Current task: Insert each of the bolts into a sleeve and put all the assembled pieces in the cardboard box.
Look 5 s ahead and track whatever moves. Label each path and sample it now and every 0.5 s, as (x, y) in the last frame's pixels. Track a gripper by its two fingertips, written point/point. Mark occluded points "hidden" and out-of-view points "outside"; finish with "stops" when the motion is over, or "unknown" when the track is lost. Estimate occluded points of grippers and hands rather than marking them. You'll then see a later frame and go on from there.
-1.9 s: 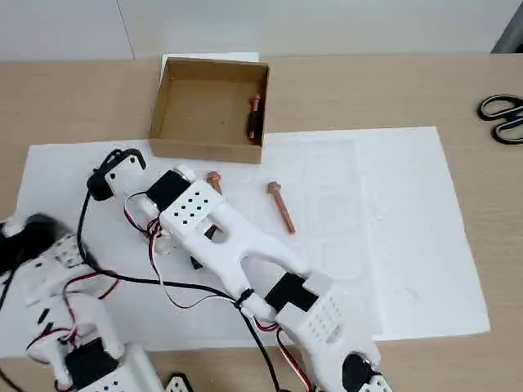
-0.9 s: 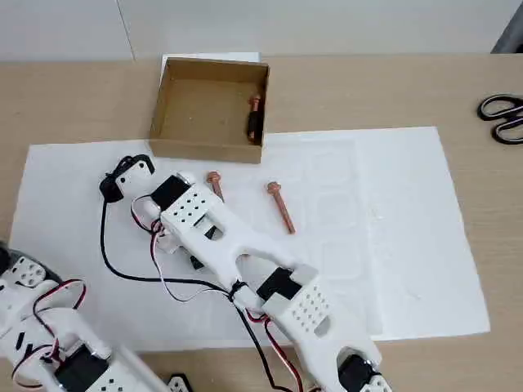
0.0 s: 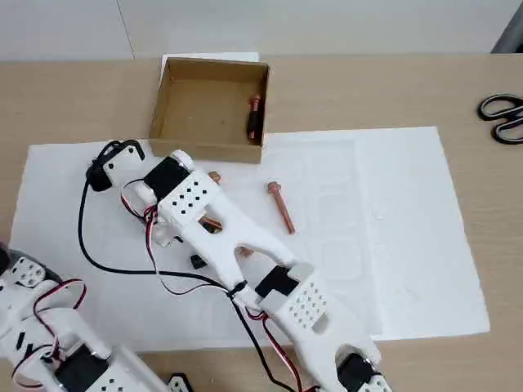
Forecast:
black sleeve: hidden hidden hidden hidden hidden (313, 191) (338, 181) (343, 196) (351, 197) stops
left gripper: (0, 243)/(4, 244) (95, 214)/(101, 215) (113, 206)/(128, 211) (112, 207)/(130, 206) (132, 217)/(143, 219) (139, 220)/(148, 220) (143, 210)/(157, 209) (187, 187)/(211, 185) (199, 179)/(227, 180) (202, 181)/(230, 184) (204, 183)/(233, 188)
right gripper: (180, 241)/(194, 229) (181, 206)/(195, 195) (209, 194)/(224, 185) (261, 192)/(278, 184) (285, 207)/(304, 198) (302, 196)/(323, 188) (325, 181)/(348, 176) (328, 191)/(354, 188) (338, 192)/(363, 190) stops

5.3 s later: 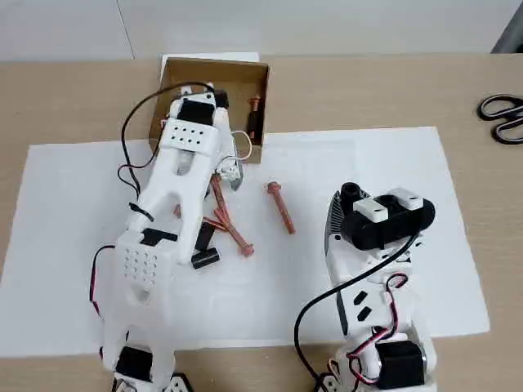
black sleeve: (351, 198) (351, 198) (351, 198) (351, 198) (343, 200) (336, 202) (324, 204) (319, 193) (285, 200) (283, 200) (273, 200)
copper-coloured bolt: (218, 194) (218, 194) (221, 197) (233, 197) (228, 194) (222, 192) (214, 189) (208, 181) (181, 140) (177, 144) (201, 119)
left gripper: (206, 185)/(235, 190) (209, 190)/(238, 196) (213, 194)/(239, 193) (222, 191)/(235, 191) (218, 186)/(229, 186) (214, 180)/(224, 181) (208, 176)/(217, 177) (200, 166)/(210, 165) (173, 129)/(186, 125) (167, 132)/(181, 128) (187, 110)/(206, 104)
right gripper: (337, 193)/(362, 191) (337, 193)/(362, 191) (337, 193)/(362, 191) (337, 193)/(362, 191) (330, 196)/(354, 193) (322, 199)/(347, 195) (311, 202)/(335, 196) (306, 188)/(329, 180) (272, 198)/(293, 186) (270, 198)/(291, 186) (259, 199)/(281, 186)

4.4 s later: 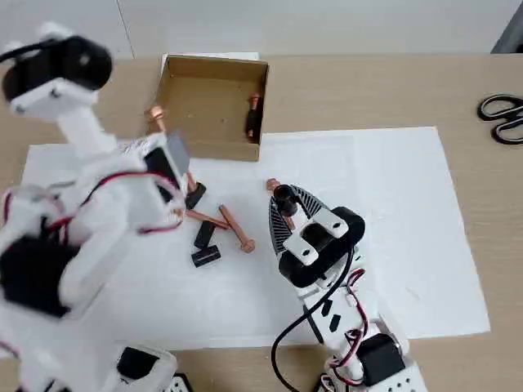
black sleeve: (285, 200) (275, 200) (266, 200) (265, 199) (265, 200) (265, 200) (265, 200) (266, 199) (271, 197) (273, 199) (276, 204)
copper-coloured bolt: (172, 149) (196, 124) (221, 108) (247, 134) (255, 160) (260, 164) (259, 170) (253, 185) (267, 188) (272, 194) (276, 202)
left gripper: (163, 136)/(176, 132) (183, 114)/(201, 109) (204, 101)/(227, 95) (230, 128)/(254, 123) (245, 154)/(266, 153) (249, 157)/(270, 159) (249, 163)/(270, 165) (240, 179)/(264, 178) (250, 173)/(277, 183) (250, 173)/(284, 186) (194, 161)/(222, 167)
right gripper: (272, 198)/(293, 186) (261, 199)/(283, 186) (252, 200)/(275, 185) (251, 200)/(274, 185) (252, 200)/(274, 185) (252, 200)/(275, 185) (253, 199)/(275, 185) (255, 198)/(276, 183) (260, 196)/(282, 181) (261, 195)/(284, 180) (263, 201)/(284, 187)

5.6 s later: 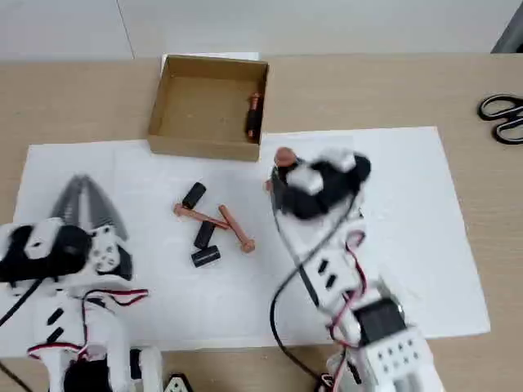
black sleeve: (288, 173) (261, 125) (217, 91) (211, 86) (213, 89) (226, 91) (230, 102) hidden hidden hidden hidden
copper-coloured bolt: (288, 169) hidden (217, 88) (211, 83) (213, 87) (226, 89) hidden hidden hidden hidden hidden
left gripper: (78, 176)/(86, 176) (43, 218)/(51, 218) (2, 260)/(8, 260) (2, 260)/(8, 260) (2, 260)/(8, 260) (2, 260)/(8, 260) (2, 260)/(8, 260) (17, 250)/(24, 250) (33, 241)/(40, 241) (47, 232)/(55, 232) (59, 224)/(66, 224)
right gripper: (275, 170)/(297, 161) (248, 125)/(270, 117) (207, 95)/(228, 87) (201, 89)/(222, 82) (203, 91)/(224, 87) (216, 93)/(237, 89) (221, 104)/(245, 100) (221, 110)/(246, 105) (221, 117)/(247, 110) (216, 130)/(244, 122) (192, 167)/(221, 159)

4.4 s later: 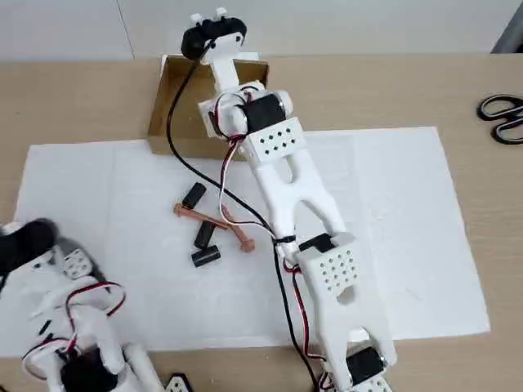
left gripper: (45, 234)/(53, 234) (56, 225)/(64, 226) (65, 219)/(73, 220) stops
right gripper: (221, 122)/(248, 114) (197, 159)/(226, 152) (177, 193)/(206, 187) (177, 198)/(205, 195) (176, 196)/(204, 193) (177, 196)/(205, 193) (179, 198)/(207, 195) (180, 197)/(209, 195) (182, 195)/(212, 195) (187, 191)/(216, 193) (190, 192)/(214, 193)

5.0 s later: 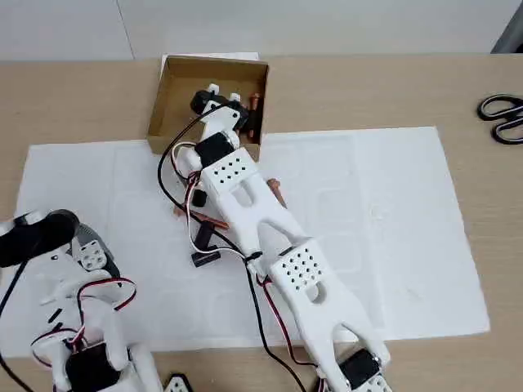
black sleeve: (200, 196) (200, 196) (200, 196) (200, 196) (193, 189) hidden (226, 196) (242, 189) hidden (315, 194) (321, 214)
left gripper: (65, 219)/(73, 220) (65, 219)/(73, 220) (65, 219)/(73, 220) (65, 219)/(73, 220) (65, 219)/(73, 220) (81, 226)/(88, 227) (95, 231)/(102, 232) (120, 220)/(128, 220) (141, 216)/(151, 216) (159, 215)/(172, 207) (171, 218)/(188, 203)
right gripper: (190, 192)/(214, 193) (190, 193)/(211, 193) (191, 194)/(208, 194) (192, 194)/(208, 194) (184, 187)/(202, 186) (192, 174)/(210, 171) (210, 185)/(229, 182) (233, 188)/(252, 185) (269, 204)/(288, 200) (296, 201)/(316, 194) (308, 215)/(328, 209)

